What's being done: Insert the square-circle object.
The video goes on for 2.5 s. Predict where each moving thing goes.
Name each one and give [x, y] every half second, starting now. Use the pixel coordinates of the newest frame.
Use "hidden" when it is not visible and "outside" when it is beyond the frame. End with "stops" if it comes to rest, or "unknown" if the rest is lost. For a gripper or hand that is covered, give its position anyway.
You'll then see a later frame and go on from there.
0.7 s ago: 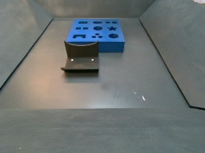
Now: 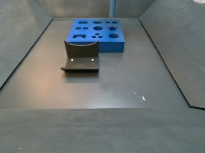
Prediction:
light blue square-circle peg: [113, 5] [114, 5] [115, 6] [114, 7] [112, 9] [112, 10]

